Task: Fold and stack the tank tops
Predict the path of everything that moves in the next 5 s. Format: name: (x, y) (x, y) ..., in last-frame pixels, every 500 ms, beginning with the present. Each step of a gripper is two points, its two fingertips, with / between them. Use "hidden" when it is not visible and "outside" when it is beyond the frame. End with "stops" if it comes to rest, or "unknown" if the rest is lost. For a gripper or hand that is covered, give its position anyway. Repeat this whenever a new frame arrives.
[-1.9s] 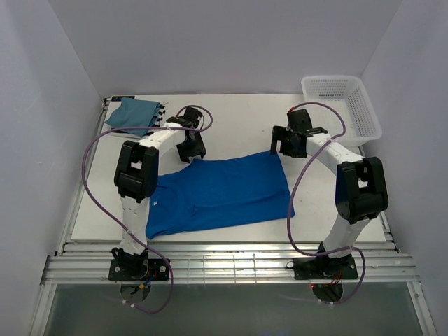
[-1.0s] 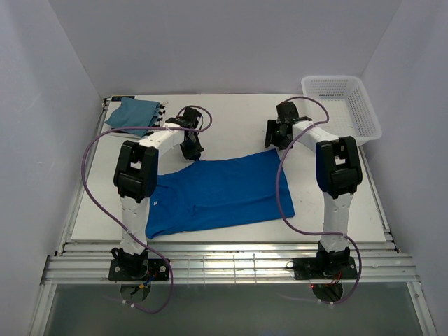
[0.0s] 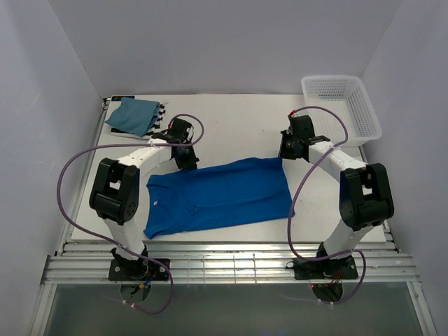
bright blue tank top: (220, 197) (220, 204) (220, 206) (219, 207) (218, 207) (218, 207) (218, 202) (216, 191) (215, 183) (216, 179) (216, 178)
robot's left gripper: (196, 169)/(196, 169) (198, 192)/(198, 192) (196, 203)/(202, 201) (185, 203)/(205, 193) (167, 177)/(186, 166) (154, 201)/(172, 189) (160, 190)/(177, 178) (182, 146)/(198, 136) (213, 125)/(226, 112) (223, 125)/(237, 113) (221, 132)/(240, 122)
robot's right gripper: (280, 155)/(280, 155) (285, 169)/(285, 169) (286, 180)/(289, 181) (276, 178)/(296, 178) (248, 190)/(265, 186) (248, 196)/(266, 193) (250, 189)/(267, 188) (244, 205)/(260, 207) (210, 225)/(226, 223) (215, 215)/(231, 211) (243, 223)/(260, 218)

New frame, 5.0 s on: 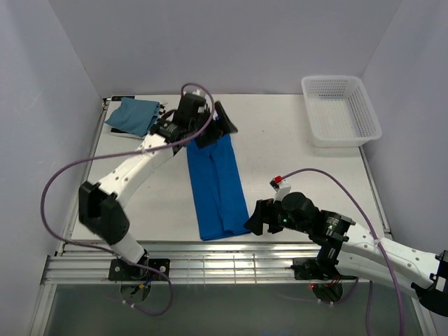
bright blue tank top: (216, 178) (216, 178) (216, 178) (216, 178) (215, 177) (214, 165) (213, 157) stops
robot's left gripper: (217, 142)/(237, 132) (186, 245)/(206, 233) (189, 247)/(206, 237) (205, 243)/(205, 243) (206, 234)/(206, 234) (205, 194)/(205, 194) (195, 167)/(195, 167) (194, 166)/(194, 166) (186, 165)/(202, 152) (184, 200)/(202, 187) (197, 196)/(205, 190)
robot's right gripper: (244, 224)/(261, 220) (248, 231)/(267, 227) (242, 230)/(258, 228) (247, 232)/(249, 232) (247, 224)/(247, 224) (240, 186)/(240, 186) (234, 155)/(234, 155) (227, 151)/(227, 151) (225, 150)/(236, 149) (237, 185)/(249, 184) (237, 183)/(239, 183)

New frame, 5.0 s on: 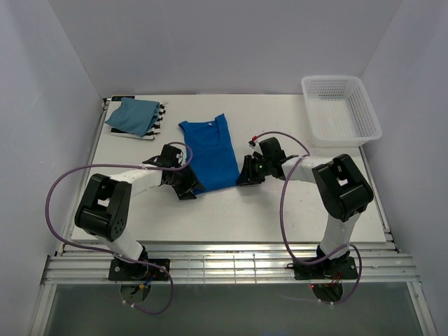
bright blue tank top: (211, 155) (218, 167) (223, 177) (223, 175) (222, 171) (221, 167) (221, 166) (221, 165) (225, 164) (229, 162) (205, 152)
robot's left gripper: (196, 197)/(205, 190) (201, 198)/(201, 198) (203, 201)/(203, 201) (207, 170)/(207, 170) (200, 154)/(200, 154) (193, 156)/(208, 143) (188, 173)/(205, 162) (194, 177)/(211, 167) (207, 172)/(215, 166) (215, 167)/(215, 167) (189, 152)/(189, 152)
robot's right gripper: (236, 183)/(240, 183) (242, 189)/(242, 189) (251, 202)/(251, 202) (248, 170)/(248, 170) (242, 147)/(242, 147) (235, 140)/(242, 142) (238, 157)/(254, 157) (244, 170)/(259, 169) (245, 171)/(261, 170) (250, 175)/(266, 174) (259, 176)/(277, 171)

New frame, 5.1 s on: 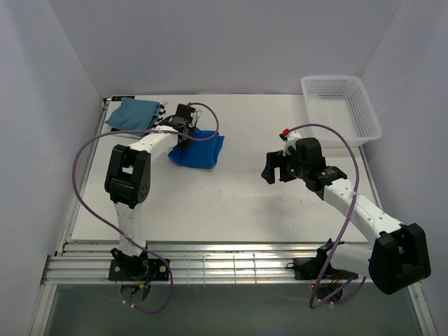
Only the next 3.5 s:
bright blue tank top: (197, 148) (174, 130) (165, 118) (161, 107) (152, 106) (147, 109) (145, 111) (143, 113)
robot's left gripper: (180, 145)/(180, 145) (158, 119)/(158, 119) (153, 102)/(153, 102) (149, 91)/(149, 91) (137, 91)/(137, 91) (124, 104)/(129, 105) (106, 95)/(128, 96) (113, 128)/(133, 115)
robot's right gripper: (262, 174)/(281, 169) (266, 175)/(285, 170) (267, 175)/(286, 170) (267, 175)/(286, 170) (266, 176)/(285, 172) (267, 178)/(286, 173) (266, 172)/(285, 169) (276, 172)/(297, 172)

